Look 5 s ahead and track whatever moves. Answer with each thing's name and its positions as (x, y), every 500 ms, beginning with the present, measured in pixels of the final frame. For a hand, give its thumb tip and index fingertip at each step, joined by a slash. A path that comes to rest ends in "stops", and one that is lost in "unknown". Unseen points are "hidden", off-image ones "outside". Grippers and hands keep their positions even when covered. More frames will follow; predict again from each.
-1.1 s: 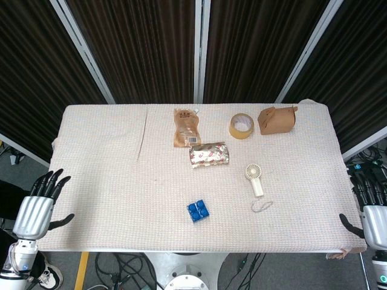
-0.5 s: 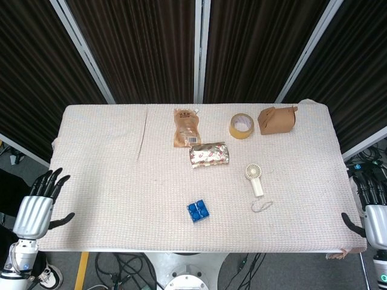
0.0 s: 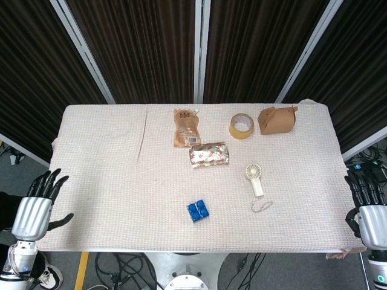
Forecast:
left robot hand: (73, 214)/(68, 176) (71, 216)/(67, 179) (69, 218)/(65, 181) (65, 219)/(60, 182) (62, 219)/(57, 182) (63, 218)/(57, 181) (63, 218)/(57, 181) (62, 218)/(57, 181) (61, 217)/(55, 180) (62, 216)/(56, 179) (65, 215)/(59, 178)
right robot hand: (352, 221)/(346, 176) (326, 218)/(315, 177) (291, 213)/(279, 178) (272, 209)/(261, 180) (267, 207)/(256, 179) (267, 207)/(256, 179) (268, 208)/(257, 179) (268, 209)/(257, 179) (268, 208)/(258, 179) (283, 204)/(273, 171) (318, 201)/(311, 161)

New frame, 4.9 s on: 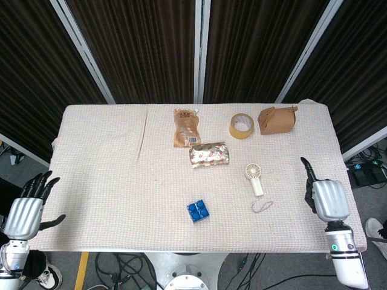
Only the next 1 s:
right robot hand: (310, 198)/(302, 158) (351, 214)/(347, 172) (334, 216)/(346, 175)

